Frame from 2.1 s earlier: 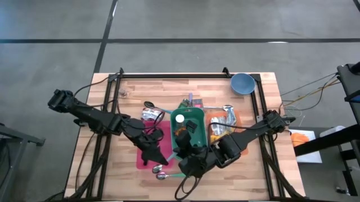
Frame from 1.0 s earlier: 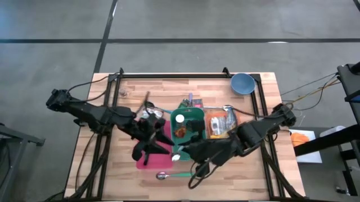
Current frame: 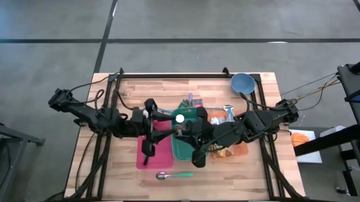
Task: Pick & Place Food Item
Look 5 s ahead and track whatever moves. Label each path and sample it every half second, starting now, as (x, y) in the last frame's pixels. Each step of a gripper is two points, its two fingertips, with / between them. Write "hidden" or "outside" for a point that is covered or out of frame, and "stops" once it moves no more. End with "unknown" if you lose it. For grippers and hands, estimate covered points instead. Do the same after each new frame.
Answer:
light blue handled spoon: (180, 132) (178, 133) (177, 134) (175, 135) (173, 134) (171, 133) (161, 130) (151, 135) (148, 142) (149, 145) (151, 145)
robot's left gripper: (176, 118)/(176, 131) (178, 123)/(177, 136) (179, 128)/(177, 139) (177, 136)/(177, 137) (178, 134)/(178, 134) (177, 133)/(177, 133) (165, 123)/(165, 123) (154, 128)/(154, 128) (152, 138)/(152, 138) (149, 141)/(149, 141) (152, 143)/(152, 143)
robot's right gripper: (176, 137)/(176, 136) (172, 138)/(172, 137) (172, 139)/(172, 138) (171, 139)/(172, 138) (171, 142)/(171, 138) (170, 146)/(172, 134) (175, 142)/(178, 131) (188, 134)/(193, 125) (190, 134)/(195, 126) (191, 138)/(196, 130) (192, 139)/(197, 130)

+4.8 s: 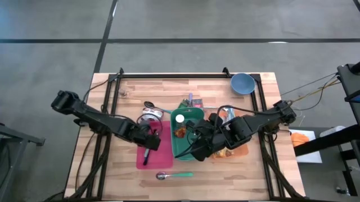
light blue handled spoon: (150, 145) (152, 143) (156, 144) stops
robot's left gripper: (150, 143)/(150, 143) (152, 141)/(152, 141) (158, 144)/(158, 144) (158, 142)/(158, 143) (157, 142)/(158, 142) (155, 142)/(160, 144) (153, 140)/(159, 144) (138, 119)/(145, 121) (139, 117)/(146, 118) (144, 121)/(150, 122) (145, 121)/(150, 122)

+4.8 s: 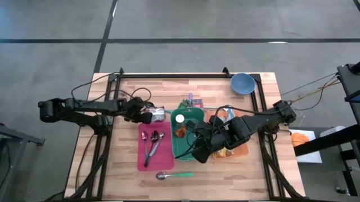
silver and maroon snack packet: (155, 114) (155, 114) (156, 114) (157, 110) (158, 103) (163, 102) (169, 108) (175, 113) stops
robot's left gripper: (145, 121)/(150, 122) (148, 121)/(150, 121) (150, 120)/(150, 120) (151, 114)/(151, 114) (153, 105)/(153, 105) (158, 103)/(158, 103) (163, 109)/(163, 109) (169, 116)/(169, 116) stops
robot's right gripper: (194, 142)/(199, 134) (194, 143)/(199, 134) (194, 143)/(199, 134) (194, 143)/(199, 134) (194, 142)/(199, 134) (194, 142)/(199, 133) (191, 131)/(194, 120) (186, 125)/(188, 114) (186, 124)/(188, 114) (187, 119)/(187, 119) (187, 121)/(187, 121)

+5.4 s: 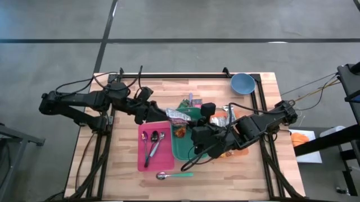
silver and maroon snack packet: (178, 117) (181, 117) (192, 114) (206, 122) (220, 129) (229, 135) (236, 140) (240, 143) (237, 141) stops
robot's right gripper: (187, 122)/(187, 121) (189, 119)/(189, 119) (202, 114)/(202, 114) (213, 118)/(213, 118) (223, 136)/(223, 136) (244, 137)/(244, 137) (247, 140)/(247, 140) (243, 136)/(243, 136) (238, 134)/(238, 133) (234, 140)/(235, 140) (234, 147)/(234, 147)

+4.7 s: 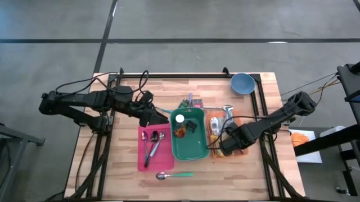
robot's left gripper: (168, 119)/(168, 123) (168, 119)/(168, 123) (168, 119)/(168, 123) (167, 120)/(168, 123) (167, 120)/(168, 123) (166, 119)/(168, 121) (155, 107)/(161, 109) (154, 103)/(159, 109) (153, 101)/(155, 110) (155, 100)/(156, 109) (157, 103)/(157, 111)
robot's right gripper: (236, 143)/(236, 143) (233, 149)/(233, 149) (233, 149)/(233, 148) (231, 150)/(235, 148) (229, 149)/(236, 144) (228, 146)/(238, 139) (221, 143)/(231, 133) (222, 148)/(233, 137) (224, 152)/(234, 141) (226, 154)/(236, 145) (225, 155)/(236, 146)

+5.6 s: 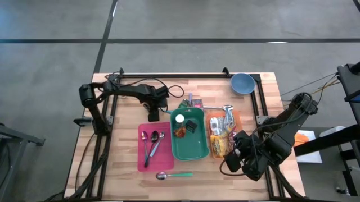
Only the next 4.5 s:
teal handled spoon: (157, 109) (157, 106) (154, 103) (149, 110) (150, 128) (152, 142) (154, 146) (155, 149) (157, 152) (156, 155)
robot's left gripper: (155, 107)/(156, 111) (155, 107)/(155, 107) (150, 103)/(150, 103) (144, 107)/(144, 107) (147, 123)/(147, 123) (151, 135)/(151, 135) (156, 137)/(156, 137) (157, 142)/(157, 142) (157, 145)/(157, 145) (158, 149)/(158, 149)

